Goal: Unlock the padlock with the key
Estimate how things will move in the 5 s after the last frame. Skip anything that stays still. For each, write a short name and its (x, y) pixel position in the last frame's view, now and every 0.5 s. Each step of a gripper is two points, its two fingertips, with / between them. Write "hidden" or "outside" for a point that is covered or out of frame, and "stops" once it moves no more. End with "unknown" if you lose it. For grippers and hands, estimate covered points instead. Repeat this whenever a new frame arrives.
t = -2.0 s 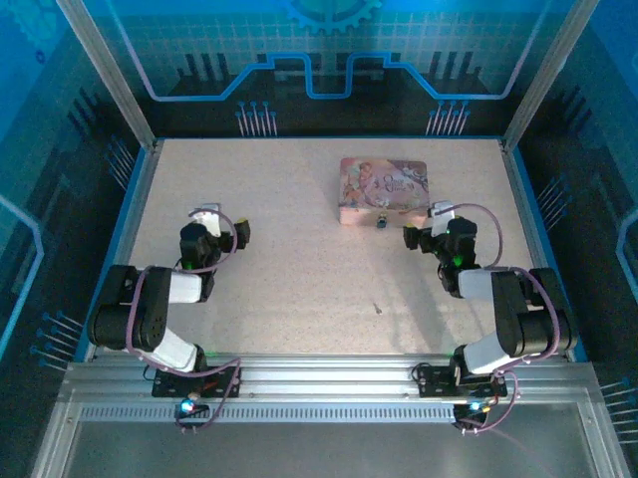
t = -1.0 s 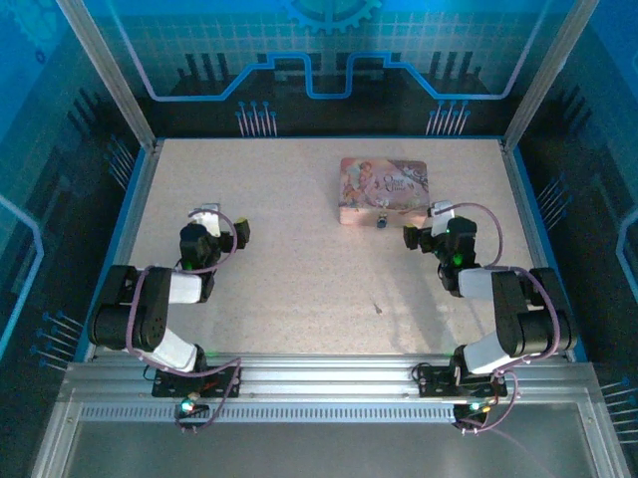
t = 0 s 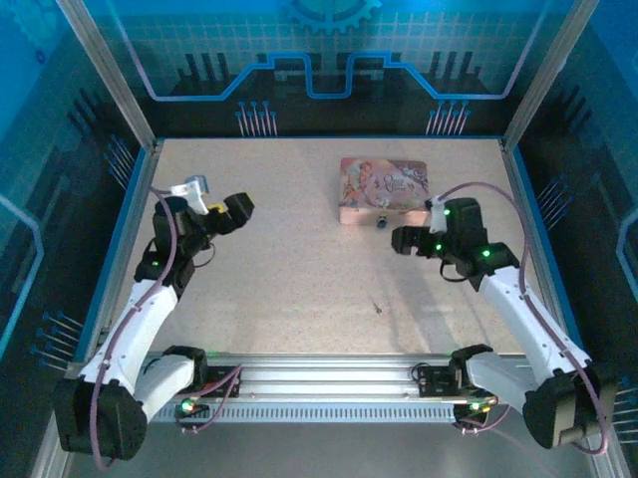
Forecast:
small metal key: (378, 309) hidden hidden hidden hidden (355, 246) (342, 220) hidden hidden hidden (338, 212)
robot's left gripper: (222, 206)/(248, 197) (269, 229)/(293, 222) (269, 227)/(292, 220) (268, 227)/(292, 220) (268, 227)/(292, 219) (272, 227)/(294, 219) (315, 204)/(329, 201) (340, 204)/(348, 203) (341, 203)/(345, 203) (341, 204)/(344, 204) (337, 200)/(337, 200)
robot's right gripper: (397, 236)/(428, 237) (374, 307)/(397, 306) (378, 314)/(391, 314) (376, 314)/(385, 313) (378, 312)/(379, 312) (367, 283)/(367, 283) (345, 228)/(345, 228) (334, 218)/(334, 218) (336, 219)/(336, 219) (340, 220)/(340, 220) (347, 218)/(355, 216)

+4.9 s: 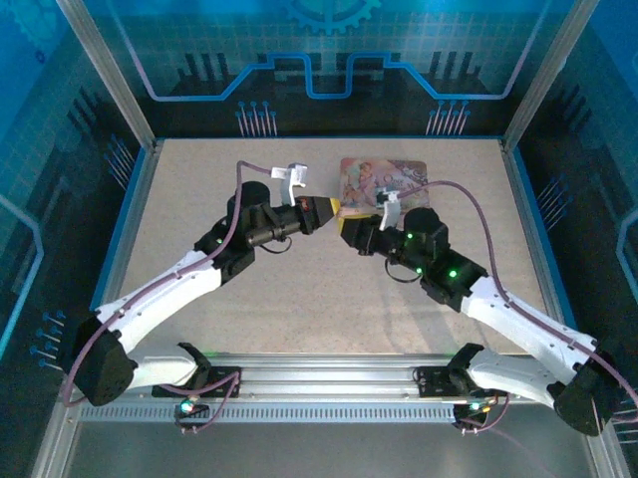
small metal key: (338, 213) (337, 209) (335, 207) (336, 207) (338, 208) (355, 219) (383, 236) (387, 238) (386, 238) (384, 239) (381, 241)
pink illustrated tin box: (384, 191) (384, 191) (384, 191) (384, 191) (384, 191) (384, 191) (384, 191) (380, 193) (370, 199) (361, 205) (344, 210)
small blue padlock: hidden hidden hidden hidden hidden hidden (382, 221) (377, 223) (366, 229) (355, 235) (331, 240)
robot's left gripper: (339, 203)/(339, 203) (337, 196)/(337, 196) (337, 196)/(337, 196) (337, 196)/(337, 196) (335, 195)/(337, 196) (308, 175)/(328, 172) (325, 189)/(351, 183) (333, 201)/(359, 195) (329, 210)/(354, 203) (310, 217)/(334, 210) (282, 226)/(305, 216)
robot's right gripper: (340, 220)/(346, 219) (349, 213)/(356, 210) (333, 213)/(337, 210) (334, 210)/(335, 209) (335, 209)/(335, 209) (357, 224)/(357, 224) (390, 242)/(390, 242) (392, 244)/(392, 244) (391, 245)/(391, 245) (389, 242)/(389, 242) (384, 245)/(384, 245)

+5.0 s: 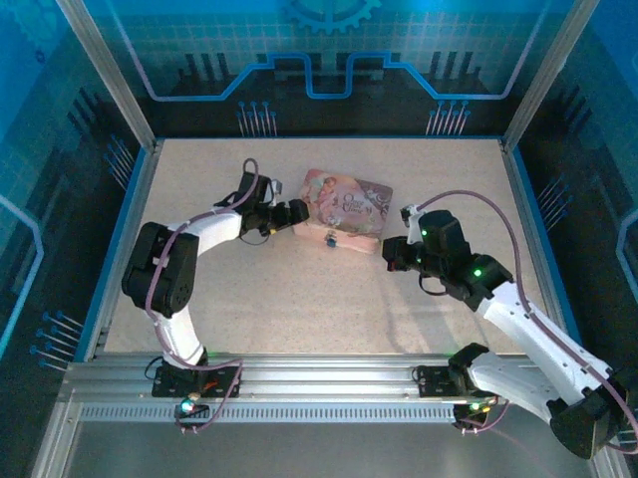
small metal key: (381, 241) (369, 237) (348, 223) hidden hidden hidden hidden hidden hidden hidden hidden
pink illustrated tin box: (344, 210) (332, 211) stops
small blue padlock: (331, 240) (315, 238) (313, 237) (315, 238) hidden hidden hidden hidden hidden hidden hidden
robot's left gripper: (282, 225)/(305, 216) (262, 214)/(289, 206) (246, 225)/(275, 225) (274, 249)/(299, 252) (293, 250)/(315, 257) (303, 243)/(320, 250) (309, 237)/(323, 242) (310, 238)/(322, 242) stops
robot's right gripper: (384, 245)/(384, 245) (371, 241)/(371, 241) (349, 228)/(349, 228) (342, 224)/(342, 224) stops

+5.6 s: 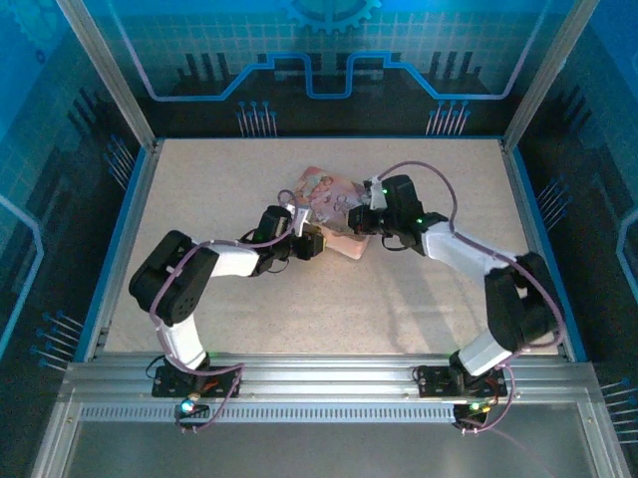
small metal key: hidden (354, 257) (353, 251) (353, 246) (345, 247) (336, 249) (333, 247) stops
robot's right gripper: (348, 218)/(348, 218) (358, 260)/(358, 260) (346, 261)/(346, 261) (357, 248)/(357, 248) (347, 257)/(347, 257) (339, 255)/(339, 255) (337, 251)/(337, 251) stops

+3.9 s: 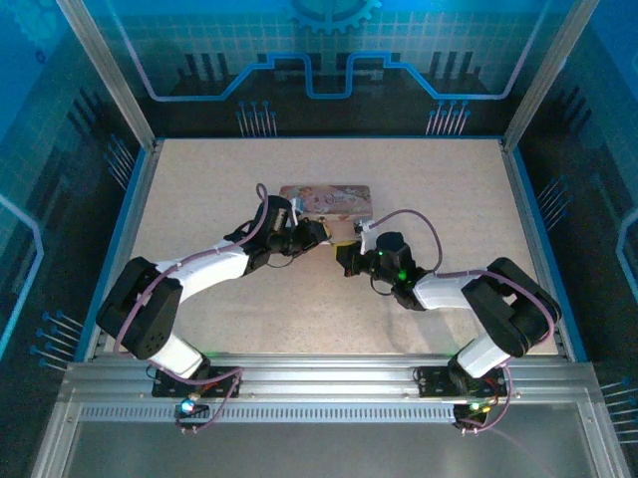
robot's right gripper: (335, 247)/(335, 247) (337, 249)/(337, 249) (337, 248)/(337, 248) (337, 245)/(337, 245) (336, 245)/(336, 245) (335, 244)/(335, 244) (334, 241)/(334, 241) (332, 240)/(333, 240) (332, 238)/(332, 238) stops

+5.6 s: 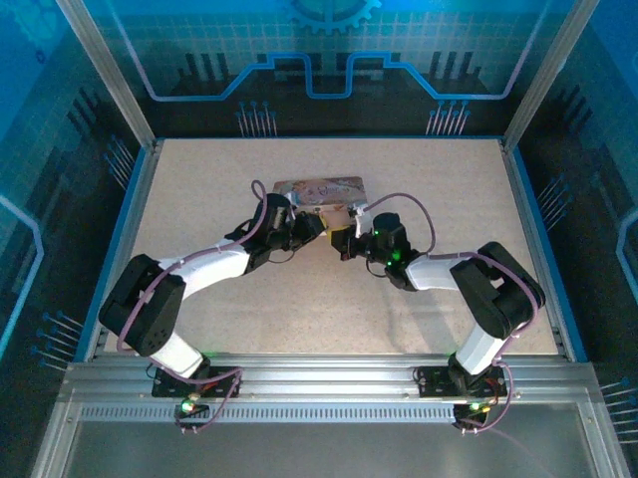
small metal key: (328, 231) (331, 233) (340, 247) (340, 258) stops
pink illustrated tin box: (320, 207) (322, 206) (337, 205) (338, 212) (336, 217) stops
small blue padlock: (323, 221) (326, 223) (335, 240) (334, 251) stops
robot's left gripper: (321, 229)/(324, 227) (324, 231)/(327, 229) (331, 246)/(340, 240) (315, 248)/(328, 238) (315, 267)/(324, 254) (326, 268)/(331, 257) (329, 265)/(332, 257) (330, 260)/(331, 256) (330, 257)/(331, 255) stops
robot's right gripper: (329, 232)/(329, 232) (333, 235)/(333, 235) (342, 250)/(342, 250) (342, 260)/(342, 260) (339, 265)/(339, 265) (337, 265)/(337, 265) (337, 265)/(337, 265) (337, 264)/(337, 264) (342, 258)/(360, 257) (343, 275)/(355, 247) (343, 280)/(344, 258)

